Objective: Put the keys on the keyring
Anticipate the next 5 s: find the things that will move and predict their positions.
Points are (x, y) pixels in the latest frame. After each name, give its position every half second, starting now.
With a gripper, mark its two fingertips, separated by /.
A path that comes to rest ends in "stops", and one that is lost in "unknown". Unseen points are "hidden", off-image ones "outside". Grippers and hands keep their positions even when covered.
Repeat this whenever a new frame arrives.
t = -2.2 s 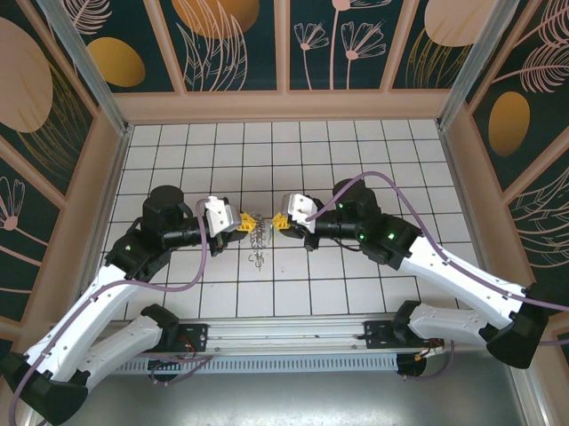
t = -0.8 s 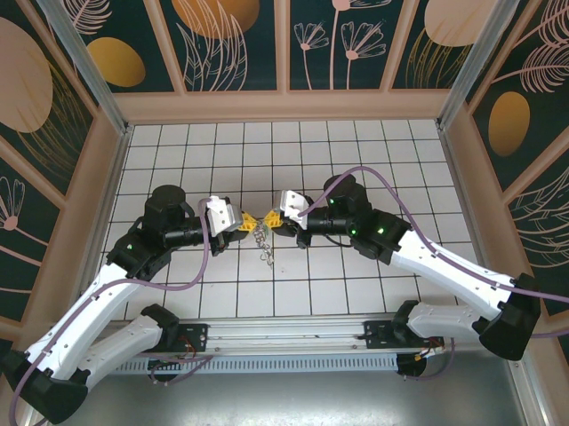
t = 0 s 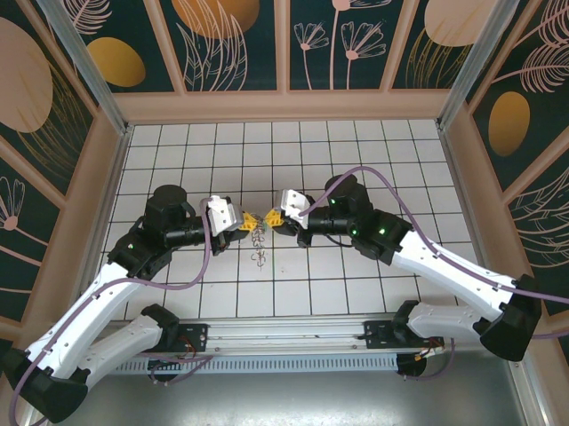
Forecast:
metal keyring holder with rings: (259, 241) (261, 241) (261, 240) (261, 241) (260, 241) (260, 241) (260, 241) (262, 243) (268, 255) (264, 256) (262, 258)
key with green tag: (265, 225) (266, 225) (265, 225) (265, 225) (264, 226) (263, 227) (263, 228) (266, 231) (280, 239) (283, 261) (275, 250)
robot's left gripper: (256, 222)/(256, 222) (256, 222)/(256, 222) (256, 223)/(256, 223) (255, 223)/(255, 223) (255, 223)/(255, 223) (254, 224)/(254, 224) (255, 225)/(255, 225) (256, 226)/(256, 226) (263, 239)/(263, 239) stops
robot's right gripper: (267, 221)/(267, 221) (268, 221)/(268, 221) (267, 221)/(267, 221) (266, 222)/(266, 222) (265, 223)/(265, 223) (265, 224)/(265, 224) (264, 226)/(264, 226) (268, 226)/(268, 226) (282, 233)/(282, 233) (286, 255)/(286, 255) (277, 243)/(277, 243)

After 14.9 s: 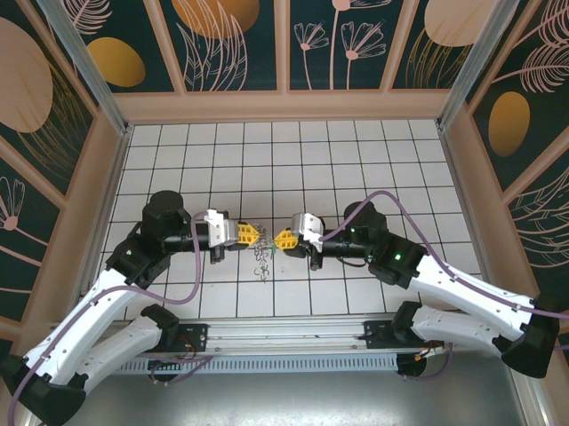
metal keyring holder with rings: (261, 250) (263, 253) (269, 273) (262, 274) stops
key with green tag: (273, 248) (274, 249) (270, 267) stops
robot's left gripper: (258, 235)/(258, 235) (259, 238)/(259, 238) (265, 256)/(265, 256) stops
robot's right gripper: (276, 242)/(276, 242) (276, 243)/(276, 243) (273, 262)/(273, 262) stops

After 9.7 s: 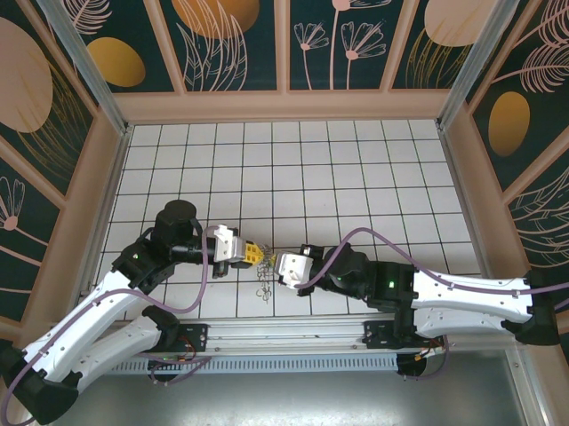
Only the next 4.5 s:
metal keyring holder with rings: (264, 272) (264, 271) (264, 271) (264, 269) (264, 268) (264, 266) (265, 265) (265, 263) stops
key with green tag: (271, 263) (272, 263) (272, 263) (272, 261) (273, 259) (273, 256) (272, 256) (271, 254) (270, 251) (269, 250)
robot's left gripper: (263, 256)/(263, 256) (263, 256)/(263, 256) (262, 256)/(262, 256) (262, 255)/(262, 255) (262, 253)/(262, 253) (262, 251)/(262, 251) (262, 250)/(262, 250) (263, 248)/(263, 248) (264, 245)/(264, 245) (263, 242)/(263, 242)
robot's right gripper: (274, 259)/(274, 259) (278, 259)/(278, 259) (281, 260)/(281, 260) (283, 262)/(284, 258) (279, 263)/(281, 255) (277, 261)/(279, 253) (274, 255)/(276, 248) (274, 250)/(274, 250) (272, 246)/(272, 246) (277, 247)/(280, 238)

